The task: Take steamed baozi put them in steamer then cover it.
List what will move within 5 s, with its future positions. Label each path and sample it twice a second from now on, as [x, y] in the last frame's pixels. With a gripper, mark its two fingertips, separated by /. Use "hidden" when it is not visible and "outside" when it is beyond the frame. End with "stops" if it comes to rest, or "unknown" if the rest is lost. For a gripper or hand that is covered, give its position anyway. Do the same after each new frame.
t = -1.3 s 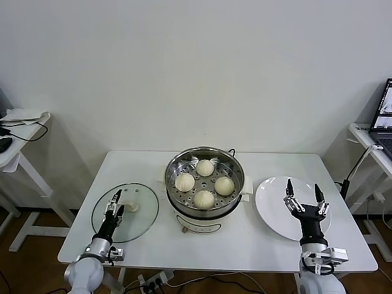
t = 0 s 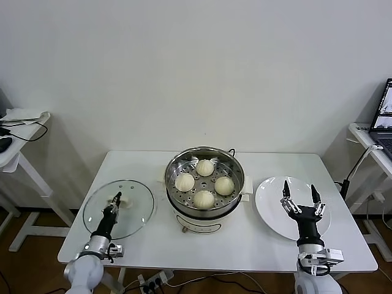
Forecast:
glass lid with white handle: [119, 209] [128, 200] [138, 191] [151, 183] [178, 178] [200, 174] [205, 176] stops
robot's left gripper: [120, 190]/[121, 192] [103, 177]/[104, 179] [115, 165]/[117, 167] [153, 158]/[154, 160] [182, 149]/[182, 151] [202, 149]/[202, 152] [207, 151]/[207, 154] [205, 150]/[205, 152] [204, 152]/[204, 154] [205, 153]/[205, 156] [206, 154]/[206, 157]
robot's right gripper: [314, 185]/[288, 181] [316, 182]/[290, 178] [321, 182]/[294, 177] [323, 186]/[296, 181] [322, 187]/[296, 182] [323, 188]/[296, 183] [322, 188]/[295, 183] [322, 188]/[295, 183] [321, 187]/[295, 182] stops

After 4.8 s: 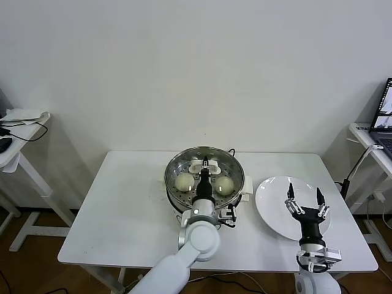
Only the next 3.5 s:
robot's left gripper: [206, 154]/[206, 156] [206, 154]/[206, 157] [206, 154]/[206, 160] [204, 151]/[205, 167] [182, 151]/[189, 168] [120, 153]/[146, 166] [82, 174]/[114, 179] [79, 186]/[112, 188]
robot's right gripper: [319, 188]/[293, 183] [319, 187]/[293, 183] [319, 187]/[293, 183] [318, 187]/[292, 183] [316, 187]/[289, 183] [316, 185]/[289, 181] [312, 179]/[285, 176] [313, 178]/[285, 176]

